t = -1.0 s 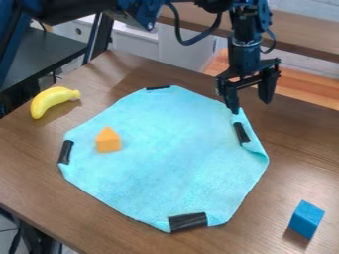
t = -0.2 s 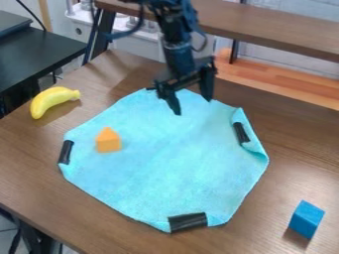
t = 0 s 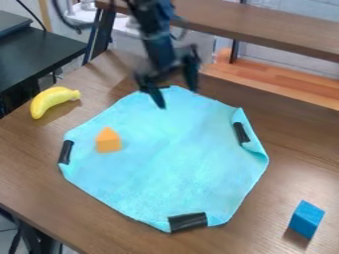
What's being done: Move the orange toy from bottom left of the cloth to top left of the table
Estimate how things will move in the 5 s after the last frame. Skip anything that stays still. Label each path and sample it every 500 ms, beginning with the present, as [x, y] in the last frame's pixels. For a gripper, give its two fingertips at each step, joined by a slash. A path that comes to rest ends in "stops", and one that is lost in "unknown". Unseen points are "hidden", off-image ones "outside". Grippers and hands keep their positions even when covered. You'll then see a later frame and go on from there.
orange triangular block: [108, 141] [108, 141] [108, 141] [108, 141] [108, 141] [107, 135] [104, 107] [103, 85] [105, 87] [108, 90] [112, 91]
black robot gripper: [163, 108]/[194, 92] [116, 117]/[148, 103] [96, 134]/[128, 121] [85, 138]/[120, 129] [91, 147]/[126, 139] [94, 148]/[122, 139] [94, 120]/[118, 109] [94, 98]/[116, 86] [98, 100]/[117, 87] [99, 96]/[117, 81] [97, 87]/[118, 68]

